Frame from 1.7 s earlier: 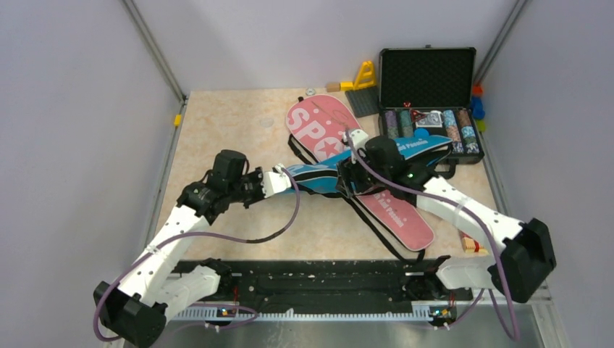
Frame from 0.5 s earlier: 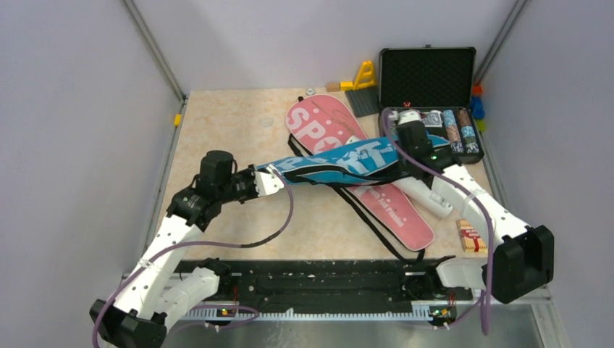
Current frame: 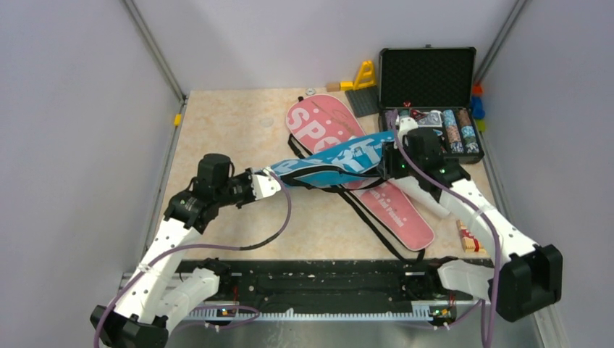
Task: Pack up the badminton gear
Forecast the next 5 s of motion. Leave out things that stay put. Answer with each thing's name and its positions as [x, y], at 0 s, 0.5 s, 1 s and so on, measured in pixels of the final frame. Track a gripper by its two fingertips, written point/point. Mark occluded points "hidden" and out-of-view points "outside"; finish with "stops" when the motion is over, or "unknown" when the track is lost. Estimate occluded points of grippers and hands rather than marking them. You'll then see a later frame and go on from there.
blue racket bag: [342, 162] [347, 162] [353, 162] [357, 167] [357, 180] [369, 175] [375, 173] [386, 172] [375, 184] [370, 186] [372, 190]
white-handled badminton rackets: hidden hidden [365, 166] [367, 170] [367, 183] [378, 180] [383, 179] [391, 176] [383, 185] [378, 188] hidden
robot's left gripper: [261, 186]/[262, 187] [263, 193]/[263, 194] [262, 199]/[263, 200] [267, 195]/[267, 197] [291, 183]/[295, 215] [335, 198]/[337, 224] [331, 191]/[332, 194] [334, 188]/[334, 188] [331, 194]/[331, 194] [325, 193]/[325, 193] [322, 190]/[322, 190]
robot's right gripper: [379, 167]/[389, 165] [360, 170]/[378, 173] [364, 148]/[365, 148] [385, 136]/[385, 137] [379, 158]/[380, 159] [394, 154]/[394, 154] [397, 158]/[397, 159] [377, 161]/[388, 164] [354, 181]/[364, 175] [357, 181]/[359, 180] [358, 181]/[359, 181]

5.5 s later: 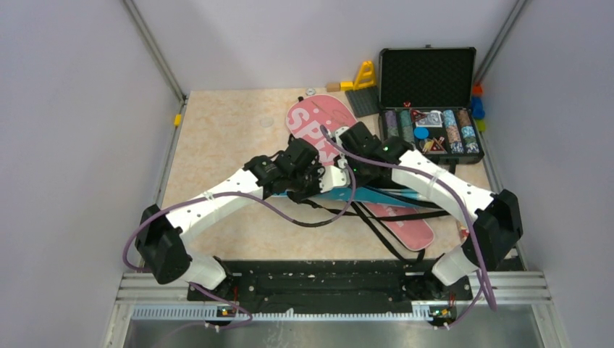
blue racket bag: [369, 193] [369, 192] [368, 192] [368, 192] [367, 190] [364, 189] [361, 188] [361, 187] [364, 186] [362, 181] [353, 173]
robot's left gripper: [317, 194]/[317, 194] [317, 196]/[317, 196] [317, 197]/[317, 197] [316, 196]/[316, 196] [312, 190]/[312, 190] [310, 191]/[310, 191] [307, 193]/[307, 193] [309, 194]/[309, 194] [311, 190]/[311, 190] [301, 168]/[301, 168] [271, 167]/[271, 167]
robot's right gripper: [350, 184]/[355, 180] [350, 181]/[358, 175] [348, 180]/[355, 176] [350, 180]/[350, 180] [389, 181]/[389, 181] [345, 181]/[359, 172] [340, 180]/[352, 172] [339, 182]/[350, 174] [348, 176]/[349, 176] [388, 175]/[388, 175] [443, 175]/[443, 175]

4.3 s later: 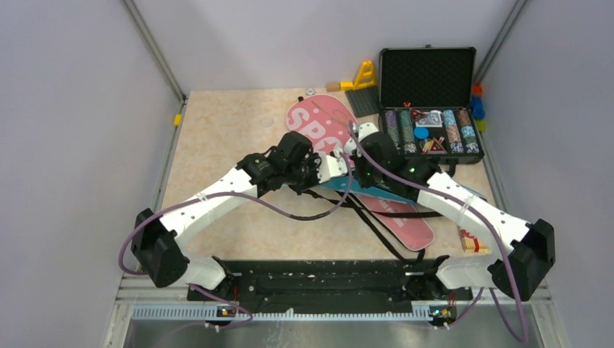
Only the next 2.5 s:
blue racket bag: [366, 185] [357, 177] [348, 169] [339, 163] [320, 183] [315, 189]
robot's left gripper: [316, 181]/[316, 181] [279, 164]/[279, 164] [274, 170]/[274, 170] [269, 172]/[269, 172] [274, 161]/[272, 192] [206, 135]/[235, 126]
robot's right gripper: [360, 174]/[361, 174] [415, 177]/[415, 177] [445, 172]/[446, 172] [440, 151]/[458, 152] [433, 125]/[462, 122] [455, 150]/[483, 167]

